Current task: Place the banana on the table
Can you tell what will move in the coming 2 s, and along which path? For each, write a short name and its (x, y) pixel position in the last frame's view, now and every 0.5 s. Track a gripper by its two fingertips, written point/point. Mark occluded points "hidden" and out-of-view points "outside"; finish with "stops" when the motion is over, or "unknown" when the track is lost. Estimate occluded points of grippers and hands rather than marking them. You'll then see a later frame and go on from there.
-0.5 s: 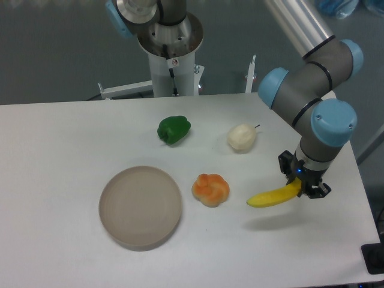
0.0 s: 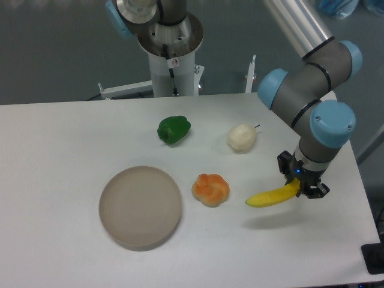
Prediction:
yellow banana: (274, 196) (264, 182) (253, 172) (252, 169) (256, 170)
gripper: (294, 190)/(293, 189) (284, 177)/(283, 176) (271, 166)/(270, 164) (277, 176)/(266, 157) (296, 183)/(278, 157)

